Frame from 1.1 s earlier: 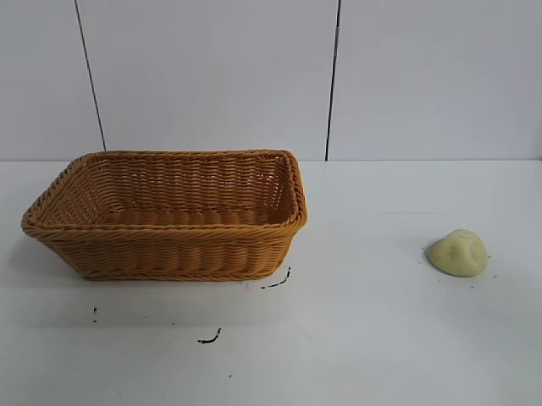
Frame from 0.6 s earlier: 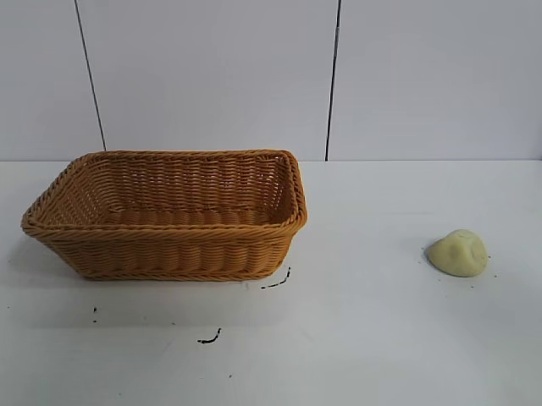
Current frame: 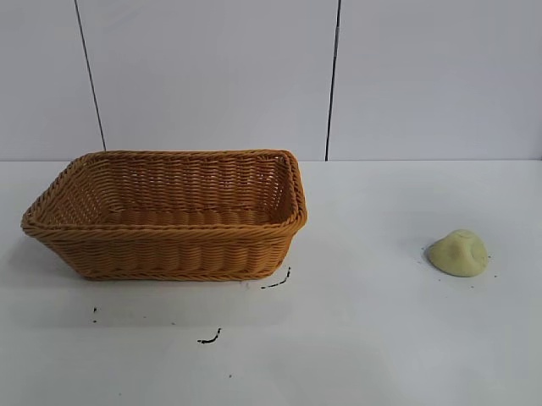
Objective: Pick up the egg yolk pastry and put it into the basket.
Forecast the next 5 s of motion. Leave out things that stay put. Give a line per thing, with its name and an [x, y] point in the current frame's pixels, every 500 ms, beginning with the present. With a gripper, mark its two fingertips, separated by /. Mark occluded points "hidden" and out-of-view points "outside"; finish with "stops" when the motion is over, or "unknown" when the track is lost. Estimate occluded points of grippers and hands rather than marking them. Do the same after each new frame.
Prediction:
pale yellow egg yolk pastry: [458, 253] [458, 253] [458, 253] [458, 253] [458, 253] [459, 242] [462, 221] [423, 185] [346, 135] [268, 86] [202, 184]
black robot gripper: outside outside [459, 162]/[528, 163] [437, 189]/[512, 186] [426, 237]/[502, 233] [430, 252]/[493, 247] [447, 231]/[486, 223] [415, 196]/[442, 185] [338, 147]/[364, 135] [261, 98]/[286, 85] [197, 195]/[218, 186]

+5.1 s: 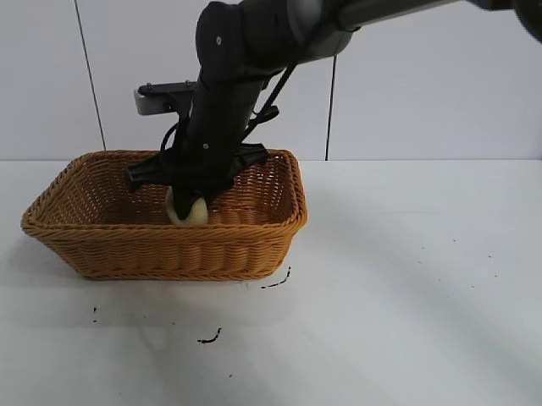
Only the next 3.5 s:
black robot gripper: [182, 220]/[202, 211] [163, 154]/[211, 148] [195, 104]/[256, 101] [366, 92]/[422, 92] [418, 76]/[482, 80] [462, 61]/[535, 67] outside outside

